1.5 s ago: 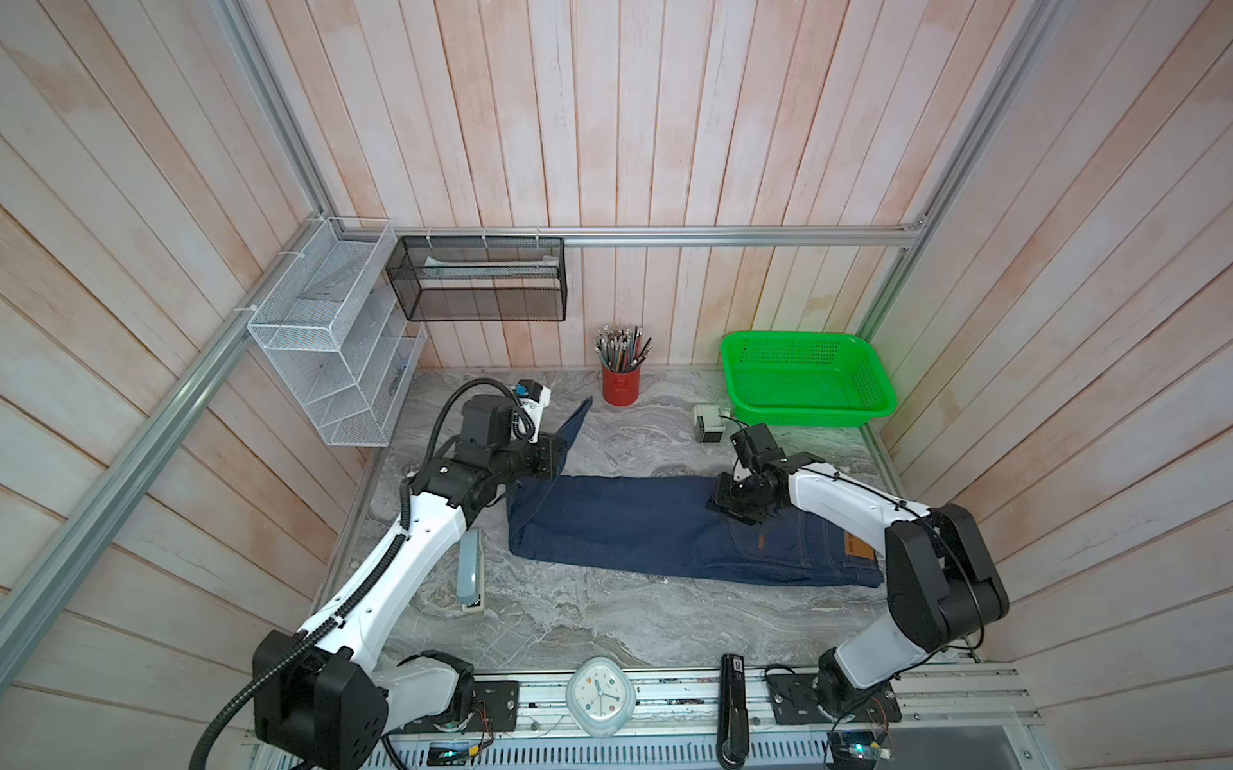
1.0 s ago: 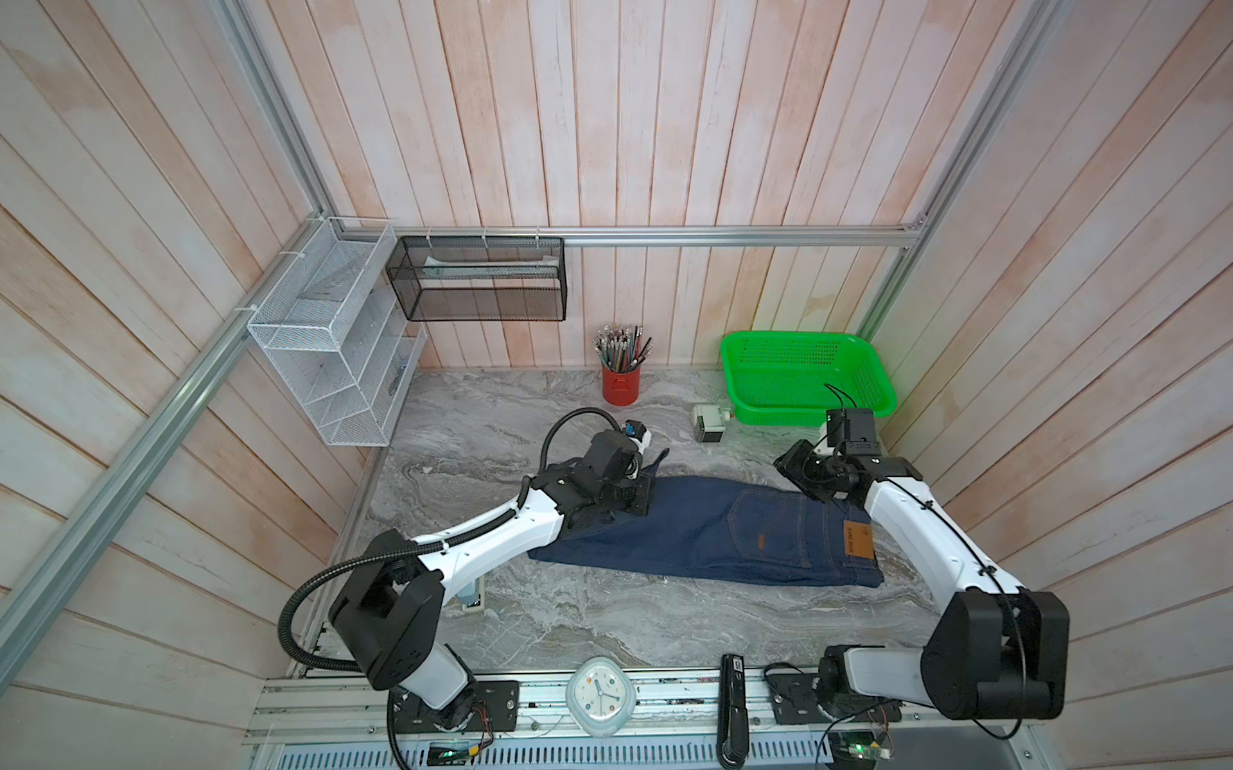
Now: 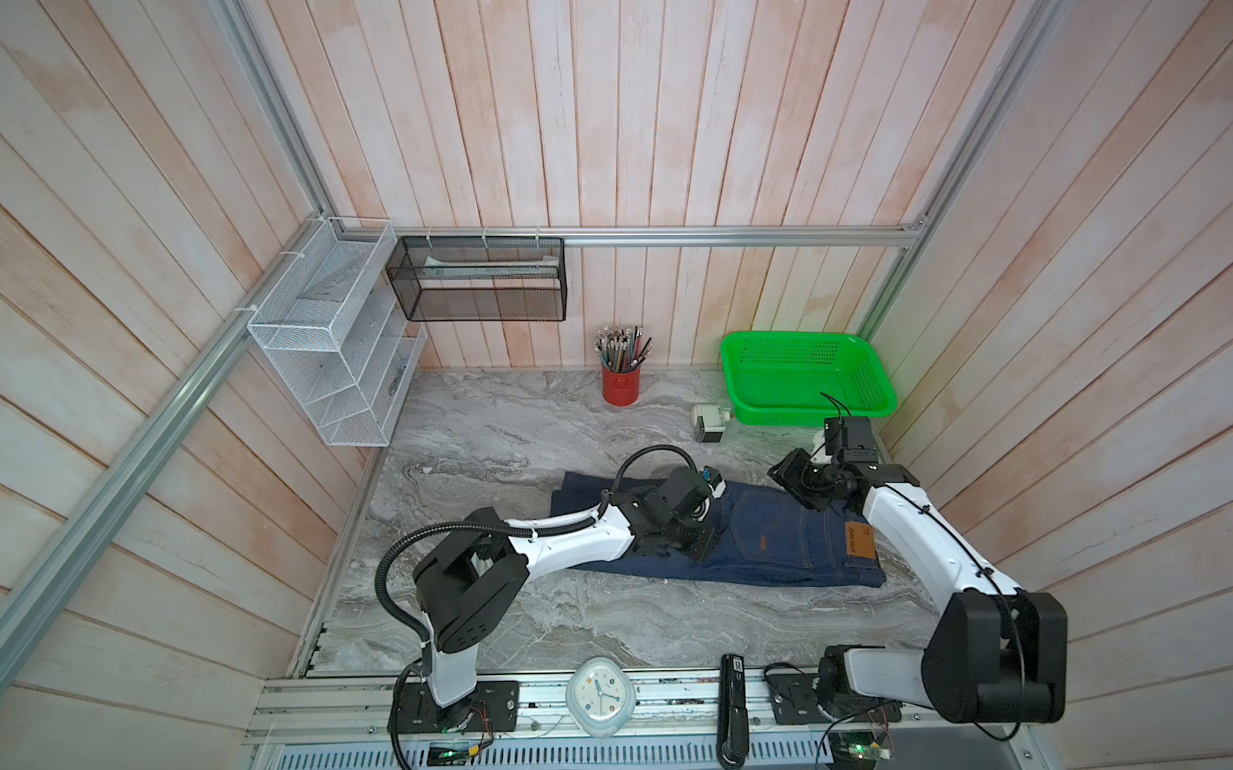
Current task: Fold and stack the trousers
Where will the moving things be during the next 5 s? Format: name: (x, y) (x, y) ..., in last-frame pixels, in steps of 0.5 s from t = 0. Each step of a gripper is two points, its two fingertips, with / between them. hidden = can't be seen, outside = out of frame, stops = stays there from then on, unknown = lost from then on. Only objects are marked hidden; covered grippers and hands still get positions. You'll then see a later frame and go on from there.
robot's left gripper: (705, 535)/(720, 543) (681, 478)/(710, 490) (602, 476)/(630, 477) (585, 468)/(613, 466) (554, 461)/(582, 458) (558, 471)/(586, 467) (558, 484)/(586, 479) (558, 496)/(586, 490) stops
robot's right gripper: (770, 472)/(785, 485) (731, 495)/(750, 508) (700, 527)/(719, 537) (670, 504)/(670, 504) (665, 473)/(665, 474) (709, 515)/(709, 515) (712, 513)/(728, 522) (703, 531)/(718, 537) (708, 546)/(726, 553) (711, 542)/(712, 543) (713, 574)/(728, 581)

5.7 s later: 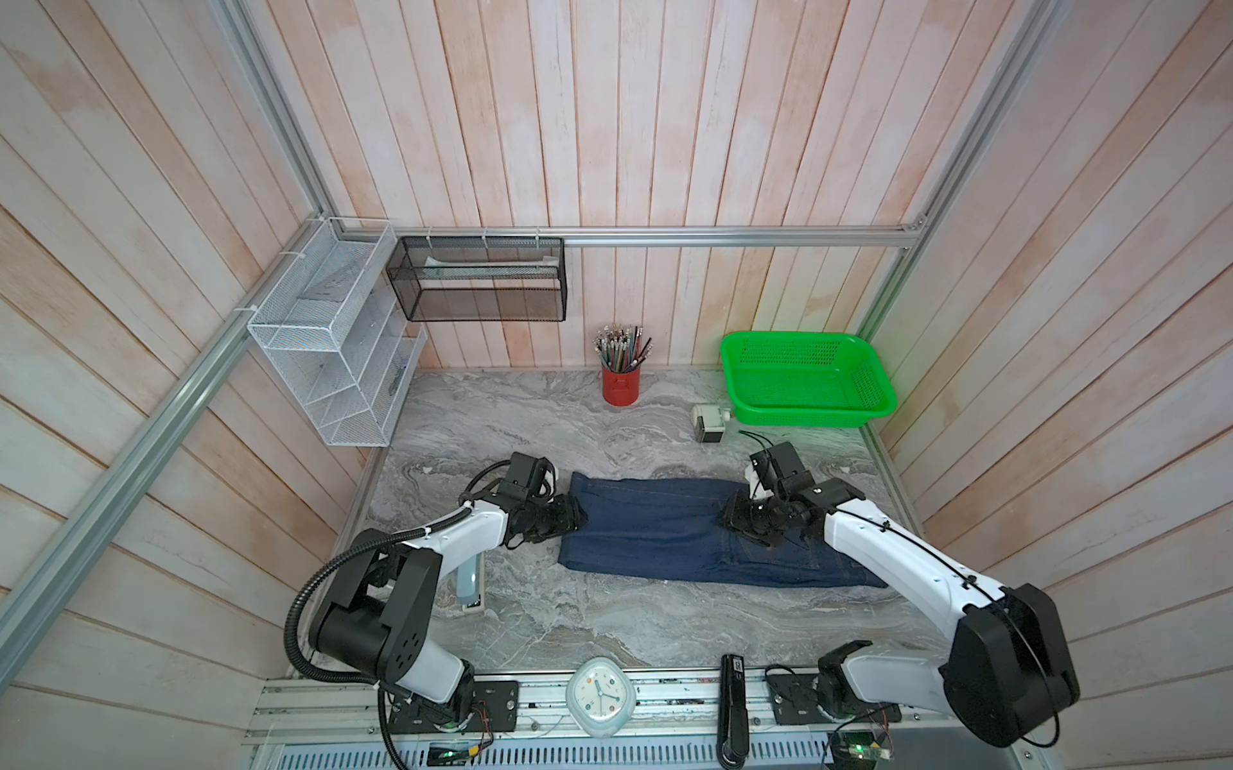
dark blue jeans: (715, 531) (715, 531) (652, 504) (625, 494) (624, 494) (641, 499) (658, 505) (678, 510) (699, 516) stops
robot's left gripper: (563, 527)/(588, 519) (578, 528)/(580, 527) (520, 478)/(521, 478) (509, 455)/(511, 455) (515, 444)/(516, 443) (562, 433)/(564, 433) (613, 445)/(615, 445) (692, 482)/(693, 482) (726, 499)/(727, 499) (730, 492)/(732, 492) (754, 493)/(757, 493)
robot's right gripper: (716, 521)/(734, 529) (720, 516)/(737, 524) (686, 502)/(695, 506) (636, 495)/(636, 495) (616, 496)/(616, 496) (621, 490)/(621, 490) (646, 452)/(654, 455) (749, 468)/(755, 473) (785, 527)/(787, 528) (795, 537)/(796, 537) (782, 534)/(783, 534)

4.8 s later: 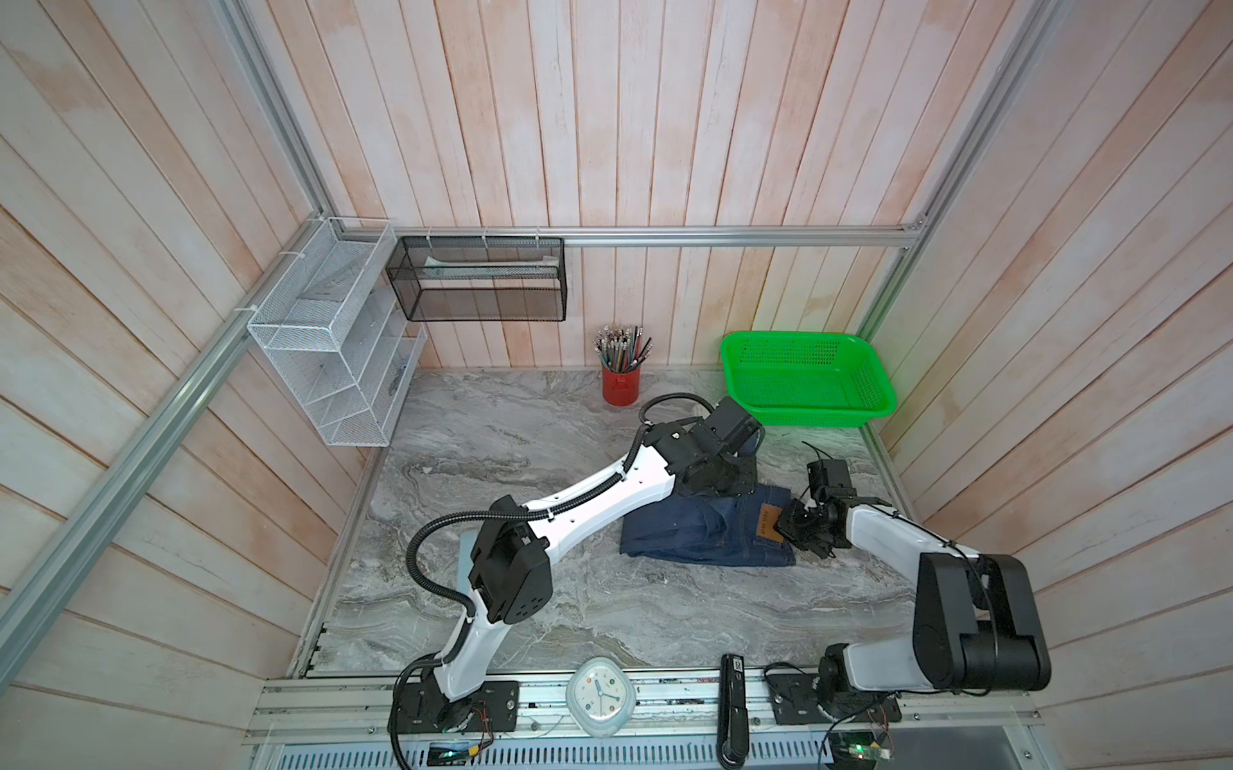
robot's left gripper: (745, 485)/(747, 485) (766, 500)/(768, 500) (770, 512)/(778, 512) (766, 485)/(803, 483) (676, 488)/(702, 484) (649, 530)/(671, 523) (666, 463)/(690, 456) (650, 473)/(671, 465) (632, 469)/(666, 460) (630, 530)/(666, 522) (651, 532)/(674, 525)
robot's right gripper: (786, 534)/(786, 534) (784, 531)/(784, 531) (784, 530)/(784, 530) (807, 495)/(821, 506) (751, 509)/(751, 509) (761, 551)/(761, 551) (771, 492)/(773, 494) (779, 517)/(780, 518) (779, 496)/(797, 513) (763, 516)/(788, 535) (764, 518)/(786, 535)

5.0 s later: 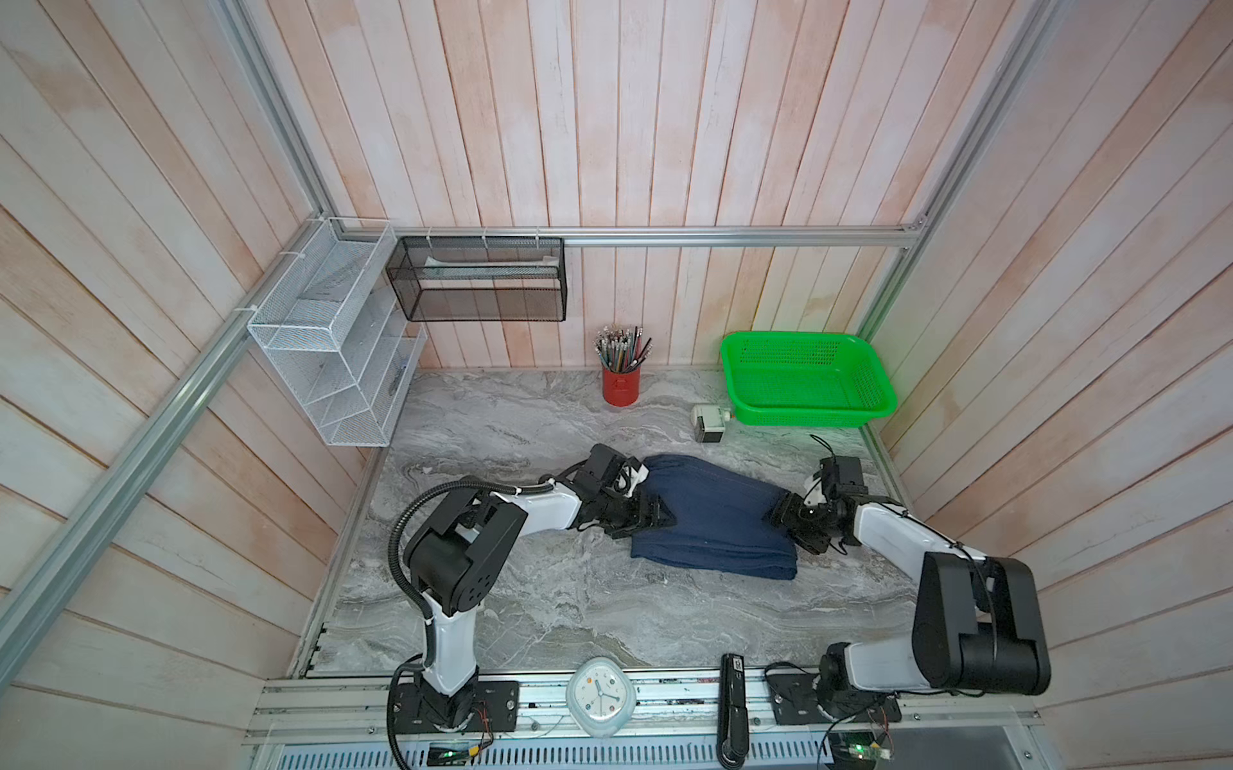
dark blue jeans: (713, 516) (668, 497) (599, 467) (584, 460) (583, 460) (562, 446) (528, 420) (512, 408) stops
robot's left gripper: (650, 531)/(676, 524) (619, 509)/(623, 507) (523, 495)/(548, 484) (563, 445)/(600, 432) (569, 489)/(602, 470) (532, 473)/(563, 460) (488, 437)/(519, 425) (481, 431)/(513, 419) (477, 393)/(517, 377) (436, 471)/(478, 453) (416, 491)/(458, 470)
robot's right gripper: (764, 518)/(787, 535) (730, 516)/(751, 529) (689, 479)/(711, 490) (690, 480)/(711, 491) (690, 482)/(712, 494) (689, 481)/(711, 493) (689, 480)/(710, 492) (690, 480)/(711, 492) (715, 440)/(740, 447) (799, 467)/(835, 475) (824, 472)/(860, 485)

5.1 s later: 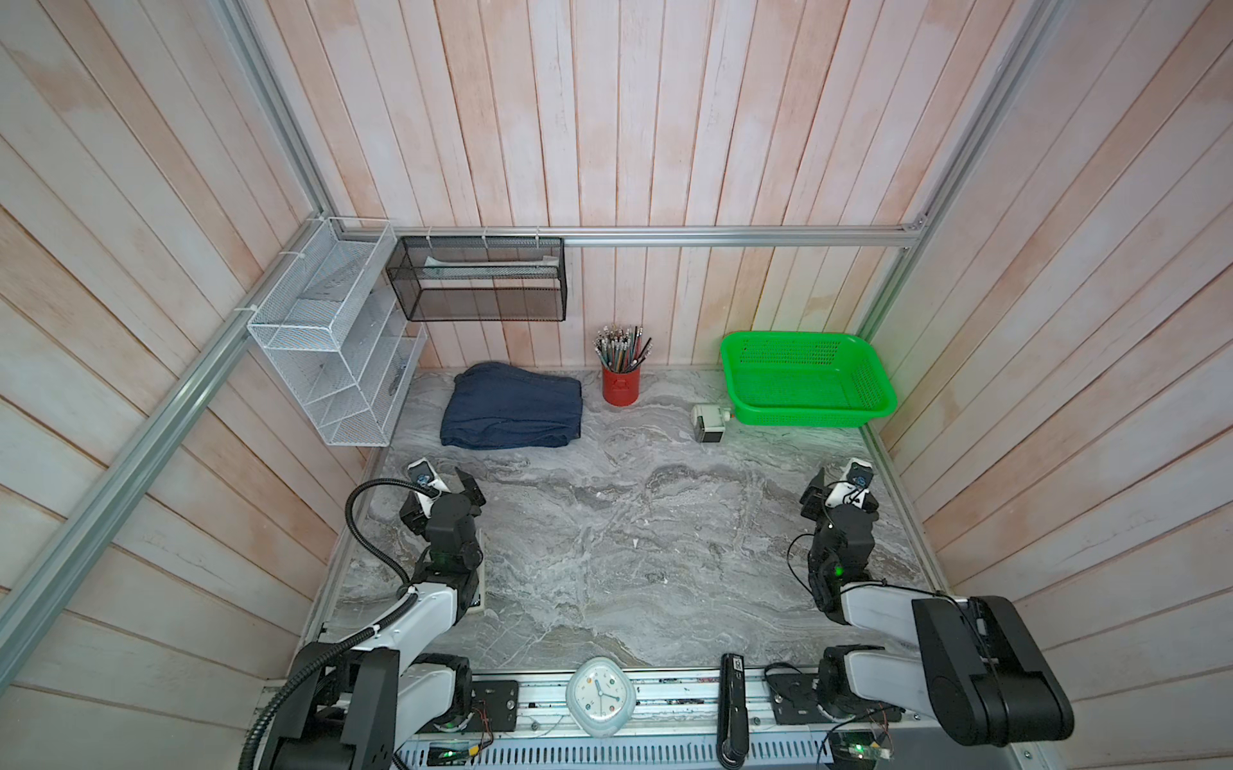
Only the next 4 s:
robot's left gripper: (413, 492)/(456, 471) (413, 491)/(457, 470) (414, 491)/(458, 471) (427, 475)/(469, 460) (442, 473)/(486, 464) stops
robot's right gripper: (823, 469)/(859, 481) (816, 469)/(851, 480) (806, 467)/(841, 476) stops

